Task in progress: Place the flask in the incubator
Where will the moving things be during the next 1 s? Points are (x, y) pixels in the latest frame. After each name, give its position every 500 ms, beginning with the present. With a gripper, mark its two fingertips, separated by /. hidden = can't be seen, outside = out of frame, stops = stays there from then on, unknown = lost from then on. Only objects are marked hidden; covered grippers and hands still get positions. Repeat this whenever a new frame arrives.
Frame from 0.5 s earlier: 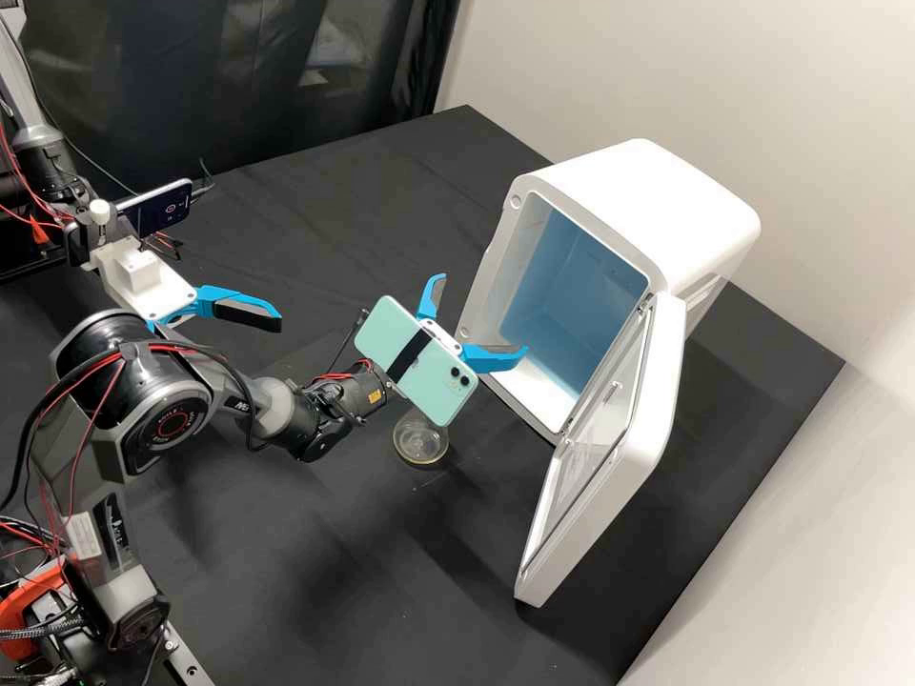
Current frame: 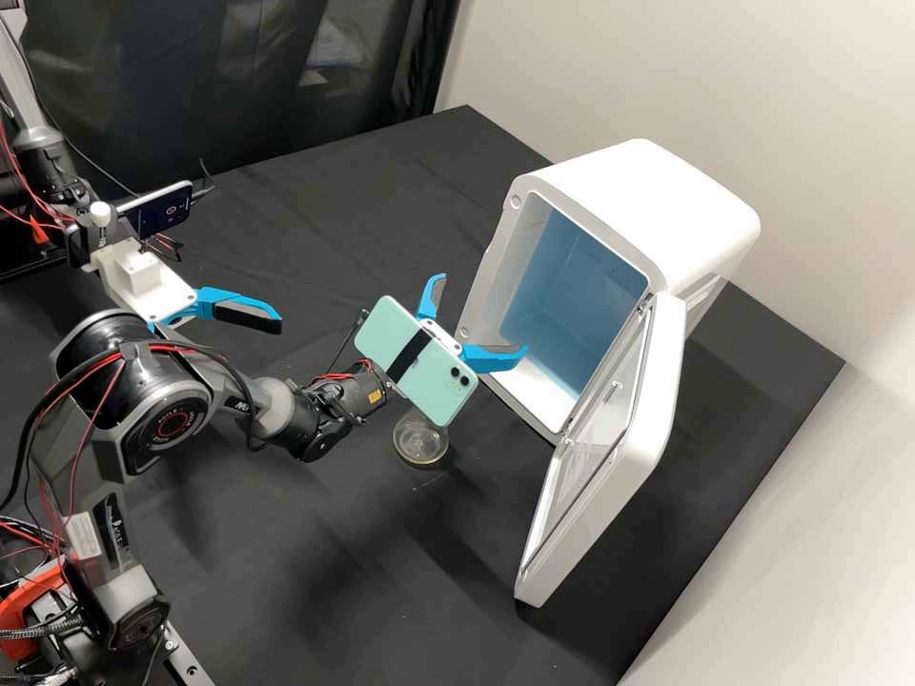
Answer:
robot's left gripper: (145, 378)/(267, 313) (193, 379)/(293, 314) (230, 368)/(312, 305)

